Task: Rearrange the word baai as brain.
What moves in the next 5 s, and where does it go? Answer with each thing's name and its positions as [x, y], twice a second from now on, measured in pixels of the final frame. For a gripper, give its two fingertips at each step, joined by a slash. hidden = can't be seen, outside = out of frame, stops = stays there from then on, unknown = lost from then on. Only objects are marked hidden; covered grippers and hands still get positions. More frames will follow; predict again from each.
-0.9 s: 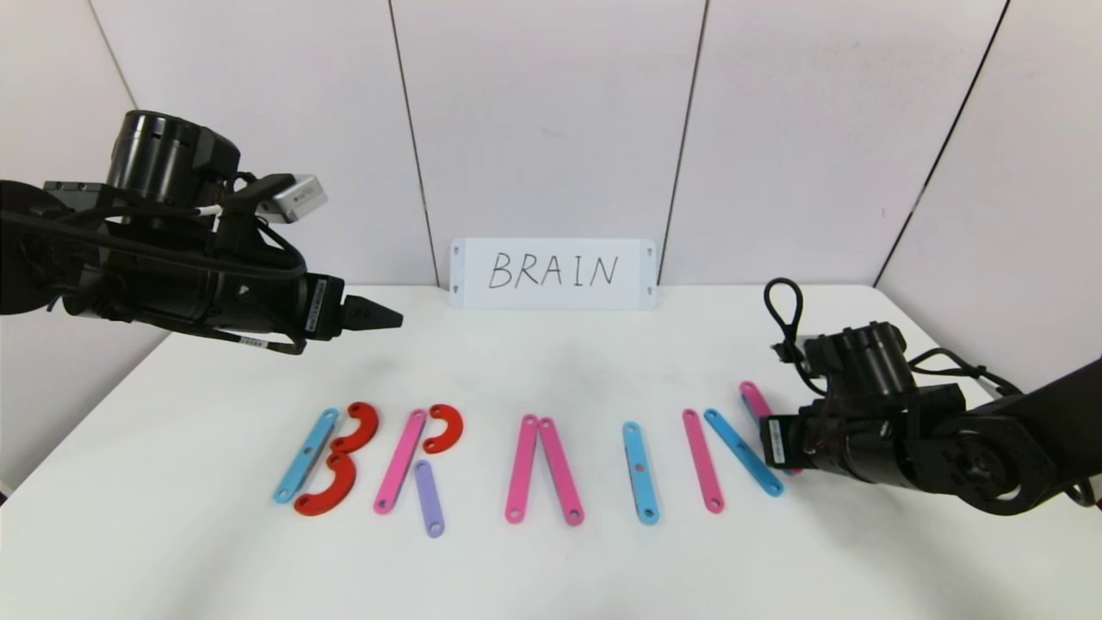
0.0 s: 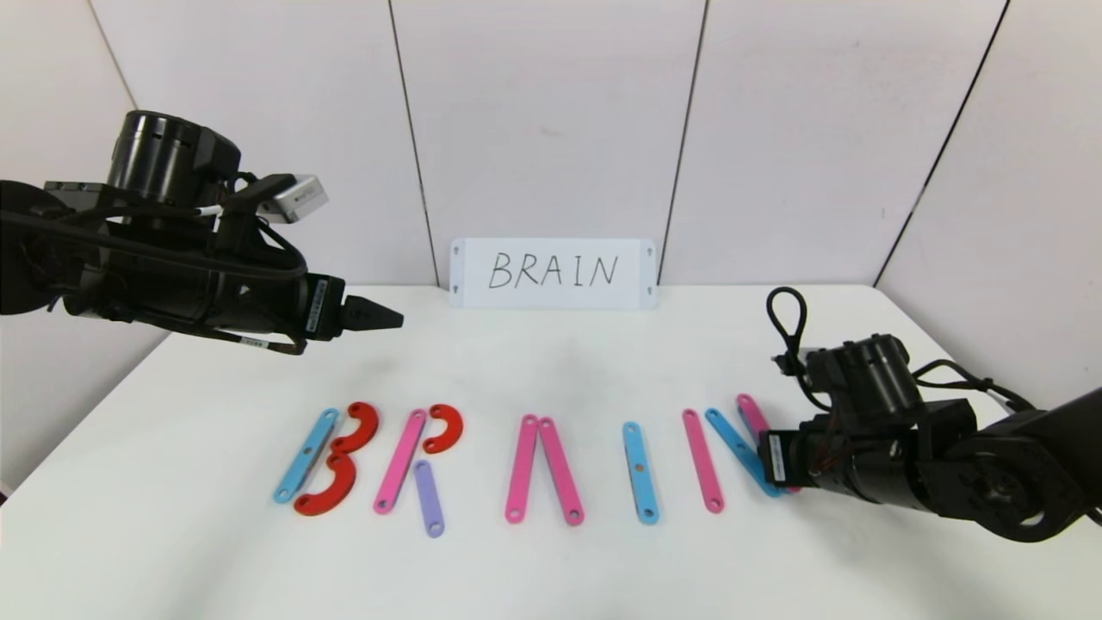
robot's left gripper: [328, 311]/[395, 322] [328, 312]/[396, 323] [329, 313]/[397, 324] [330, 314]/[398, 325] [330, 313]/[398, 324] [319, 313]/[388, 325] [232, 360]/[313, 385] [47, 491]/[147, 549] outside outside outside
robot's right gripper: [768, 452]/[780, 452] [771, 451]/[783, 452] [774, 451]/[786, 451] [762, 449]/[806, 451] [748, 432]/[827, 437] [774, 419]/[859, 420] [874, 436]/[973, 431] outside outside outside outside

